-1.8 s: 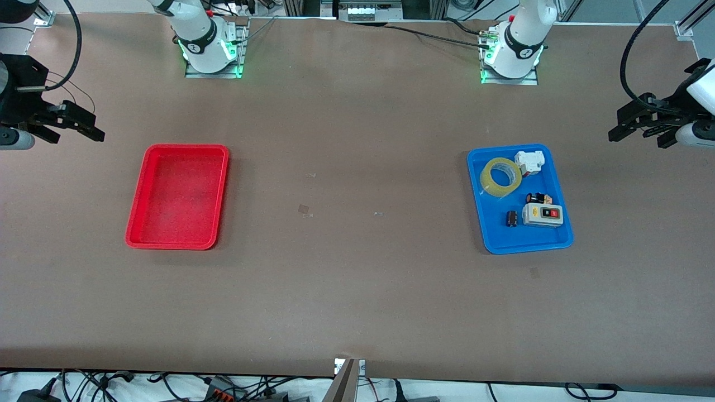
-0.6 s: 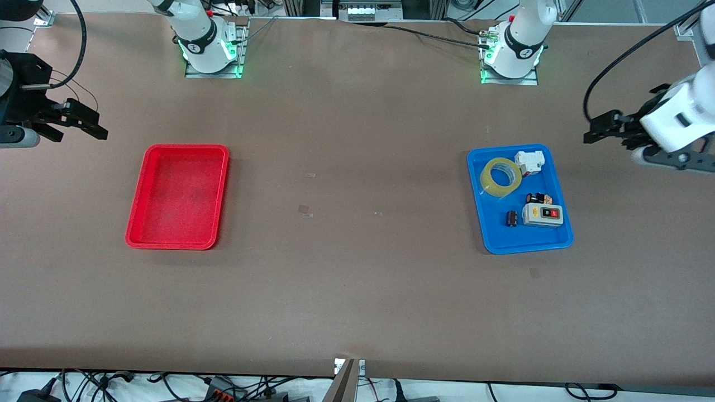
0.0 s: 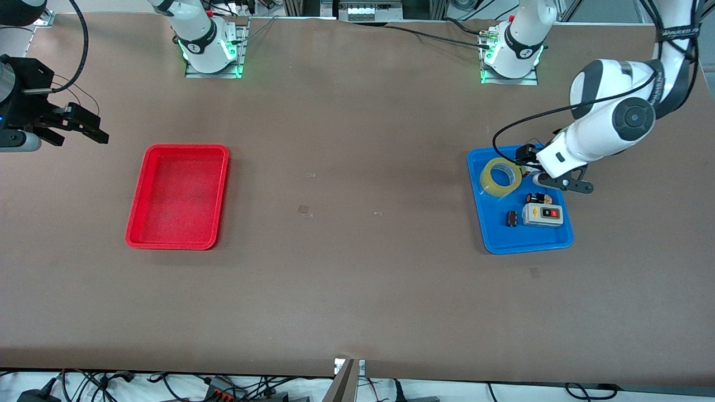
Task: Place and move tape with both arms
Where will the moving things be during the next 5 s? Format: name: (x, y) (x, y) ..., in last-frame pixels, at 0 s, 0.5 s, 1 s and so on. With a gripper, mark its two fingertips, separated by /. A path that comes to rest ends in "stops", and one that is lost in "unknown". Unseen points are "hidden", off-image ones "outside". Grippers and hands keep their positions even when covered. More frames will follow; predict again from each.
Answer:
yellow tape roll: (500, 176) (500, 176) (498, 176) (498, 180) (456, 182) (366, 185) (339, 189) stops
robot's left gripper: (521, 161)/(553, 168) (506, 174)/(535, 176) (502, 177)/(523, 179) (513, 178)/(520, 178) (475, 180)/(482, 180) (374, 177)/(380, 175) (342, 186)/(358, 179) (395, 204)/(423, 186) (512, 186)/(546, 175) (578, 152)/(620, 151) (609, 137)/(656, 143)
robot's right gripper: (56, 138)/(100, 137) (55, 138)/(100, 138) (56, 138)/(100, 137) (56, 138)/(100, 137) (56, 138)/(101, 137) (72, 144)/(115, 142) (111, 161)/(151, 156) (199, 186)/(233, 177) (280, 196)/(311, 192) (311, 191)/(340, 189) (312, 193)/(333, 192)

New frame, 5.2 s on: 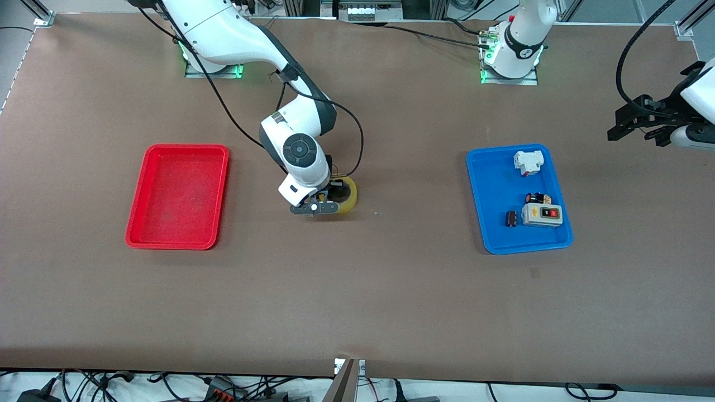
yellow tape roll: (337, 193) (265, 210) (185, 206) (181, 197) stops
robot's left gripper: (615, 134)/(663, 139) (626, 127)/(675, 131) (608, 121)/(657, 123) (615, 122)/(663, 122) (618, 123)/(665, 123) (618, 123)/(665, 123) (618, 123)/(664, 123) (618, 123)/(664, 123) (617, 123)/(664, 123) (614, 123)/(661, 124) (615, 128)/(662, 129)
robot's right gripper: (317, 195)/(326, 195) (264, 208)/(273, 209) (154, 201)/(162, 201) (159, 194)/(167, 194) (159, 193)/(173, 193) (100, 179)/(136, 181) (49, 167)/(94, 169) (44, 175)/(89, 176) (38, 177)/(83, 178) (54, 146)/(97, 147) (56, 141)/(99, 141)

